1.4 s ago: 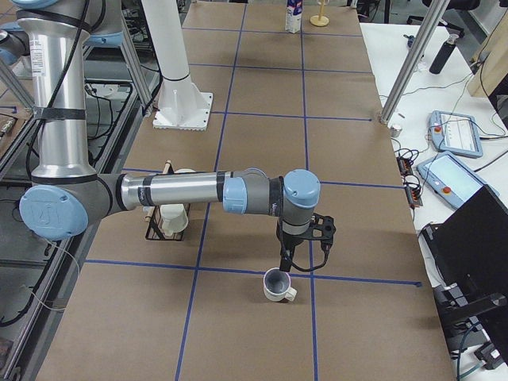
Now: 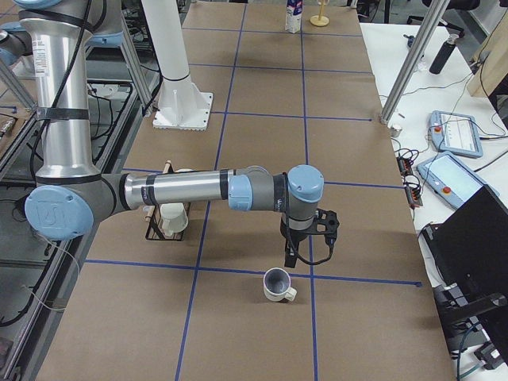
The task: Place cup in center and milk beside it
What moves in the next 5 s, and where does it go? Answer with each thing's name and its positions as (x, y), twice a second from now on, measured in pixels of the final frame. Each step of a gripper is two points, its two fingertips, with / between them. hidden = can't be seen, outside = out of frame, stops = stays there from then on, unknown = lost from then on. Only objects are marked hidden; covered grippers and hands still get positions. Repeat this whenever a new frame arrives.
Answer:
white mug with dark interior: (278, 285) (278, 285) (278, 285) (278, 285) (278, 285) (292, 269) (321, 237) (333, 196) (330, 149) (324, 114) (309, 109)
robot's right gripper: (291, 237)/(289, 263) (280, 263)/(282, 291) (281, 273)/(282, 301) (282, 277)/(282, 306) (278, 280)/(277, 304) (277, 291)/(277, 293) (311, 258)/(311, 259) (348, 190)/(349, 191) (338, 146)/(338, 147) (321, 108)/(321, 109) (304, 104)/(304, 105)

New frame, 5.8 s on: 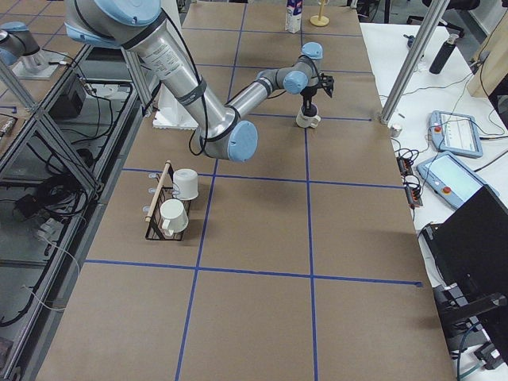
robot's left gripper: outside outside outside outside outside outside outside outside/(290, 2) outside/(290, 5) (296, 2)/(292, 5) outside
robot's right gripper: (306, 110)/(306, 115) (314, 92)/(315, 107) (329, 92)/(327, 110) (329, 114)/(327, 132) (322, 130)/(319, 149) (319, 133)/(316, 153) stops

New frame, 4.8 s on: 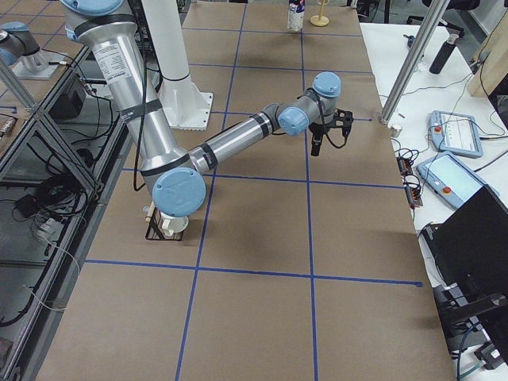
blue and white milk carton: (296, 14) (301, 25) (305, 35) (306, 54) (306, 76) (306, 84) (305, 93) stops
robot's left gripper: outside/(294, 3) outside (309, 14)/(308, 18) (310, 42)/(310, 47) (308, 62)/(309, 66) (306, 77)/(307, 81) (305, 76)/(307, 83) (309, 58)/(312, 66) (306, 30)/(307, 38) (302, 1)/(300, 9) outside
robot's right gripper: (317, 135)/(315, 155) (317, 136)/(314, 156) (317, 138)/(314, 157) (317, 139)/(314, 158) (317, 137)/(314, 156) (316, 136)/(313, 156) (316, 136)/(314, 156) (317, 139)/(315, 158) (318, 162)/(318, 182) (313, 200)/(312, 224) (305, 223)/(300, 249)

